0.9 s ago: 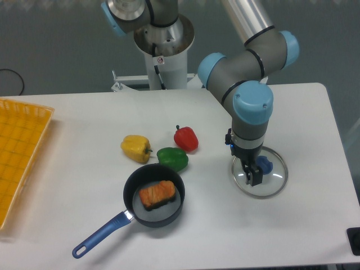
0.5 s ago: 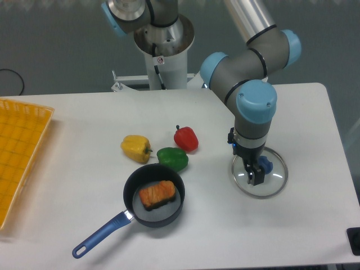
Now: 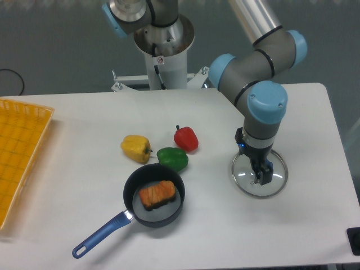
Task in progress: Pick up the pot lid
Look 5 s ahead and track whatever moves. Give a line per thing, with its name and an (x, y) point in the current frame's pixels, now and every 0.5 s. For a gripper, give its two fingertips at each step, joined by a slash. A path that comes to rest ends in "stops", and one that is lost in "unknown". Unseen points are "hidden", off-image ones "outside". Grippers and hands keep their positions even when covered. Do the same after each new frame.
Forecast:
glass pot lid with blue knob: (260, 172) (260, 172) (260, 172) (260, 172) (260, 172) (260, 172) (260, 172) (261, 172) (262, 170) (262, 166) (261, 159)
gripper: (259, 179)/(244, 153) (267, 181)/(252, 156) (273, 176)/(257, 152) (269, 179)/(254, 154) (271, 179)/(255, 154) (269, 179)/(255, 155) (267, 175)/(257, 158) (267, 175)/(257, 159) (267, 174)/(258, 159) (267, 170)/(258, 155) (265, 163)/(256, 146)

